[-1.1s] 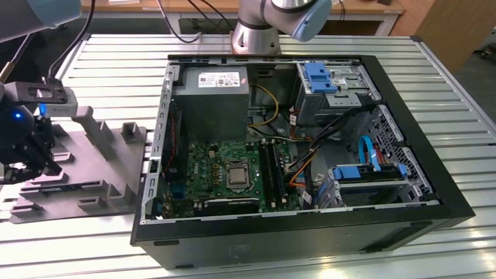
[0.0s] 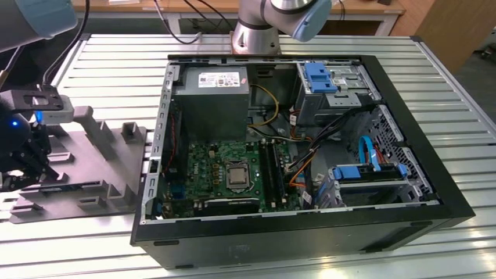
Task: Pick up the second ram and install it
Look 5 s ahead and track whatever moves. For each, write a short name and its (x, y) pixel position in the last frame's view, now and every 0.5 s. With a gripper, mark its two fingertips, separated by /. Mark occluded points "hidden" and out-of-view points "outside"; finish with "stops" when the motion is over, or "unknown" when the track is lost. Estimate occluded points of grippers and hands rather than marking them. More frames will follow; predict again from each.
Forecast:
gripper: (57, 185)/(57, 185) (58, 186)/(58, 187) (60, 188)/(60, 188) (61, 188)/(61, 189) (61, 189)/(61, 189) (61, 189)/(61, 189) (62, 187)/(61, 191) (62, 184)/(60, 194) (65, 186)/(62, 196) stops

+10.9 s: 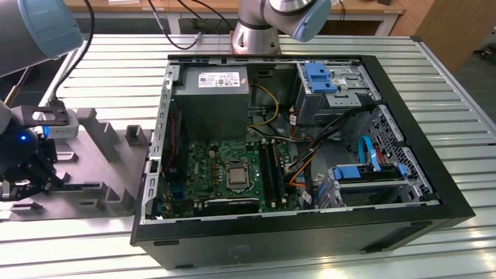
blue RAM stick: (62, 188) (60, 186) (58, 185) (56, 183) (54, 181) (48, 176) (42, 171) (36, 166) (31, 160) (25, 154) (19, 147)
gripper: (63, 191)/(62, 192) (62, 191)/(62, 192) (62, 191)/(62, 192) (59, 189)/(59, 190) (55, 185)/(54, 186) (49, 181)/(49, 182) (43, 176)/(43, 177) (36, 171)/(36, 172) (29, 165)/(29, 166) (21, 159)/(21, 160) (13, 152)/(12, 154)

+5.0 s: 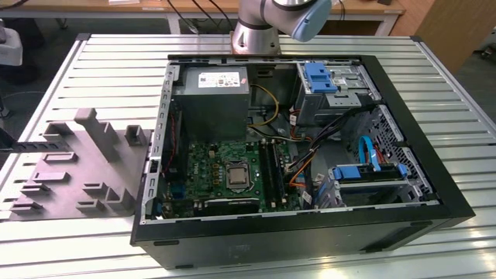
blue RAM stick: (19, 147) (12, 141) (6, 134) (0, 127) (0, 122) (0, 116) (0, 110) (0, 105) stops
gripper: (13, 152)/(12, 154) (6, 147)/(5, 148) outside outside outside outside outside outside outside outside outside

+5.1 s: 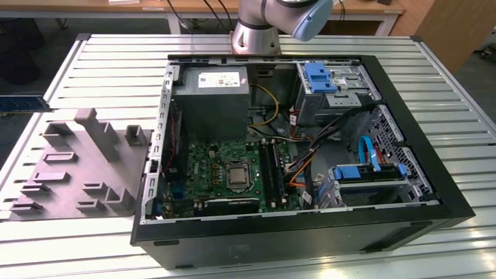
blue RAM stick: (0, 104) (16, 104) (32, 103) (48, 103) (64, 102) (81, 102) (101, 101) (121, 100) (142, 100) (159, 100) (176, 99)
gripper: outside (4, 112)/(3, 113) (24, 111)/(23, 112) (43, 110)/(43, 111) (62, 109)/(62, 110) (81, 109)/(81, 110) (100, 108)/(100, 109) (118, 107)/(118, 108) (137, 106)/(136, 107) (155, 106)/(154, 107) (170, 105)/(170, 106)

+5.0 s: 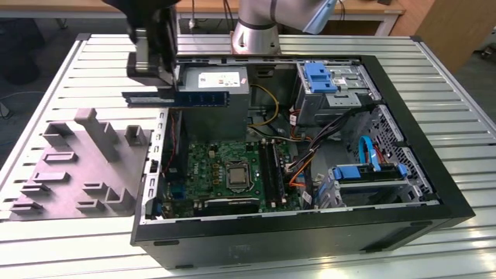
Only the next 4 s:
blue RAM stick: (176, 99) (189, 99) (201, 98) (212, 98) (221, 98) (226, 98) (226, 100) (227, 103) (228, 105)
gripper: (170, 105)/(170, 106) (185, 104)/(185, 105) (196, 104)/(196, 105) (207, 103)/(207, 104) (217, 103)/(217, 104) (220, 103)/(220, 104) (221, 104)/(221, 105) (223, 107)/(223, 108) (226, 111)/(226, 112)

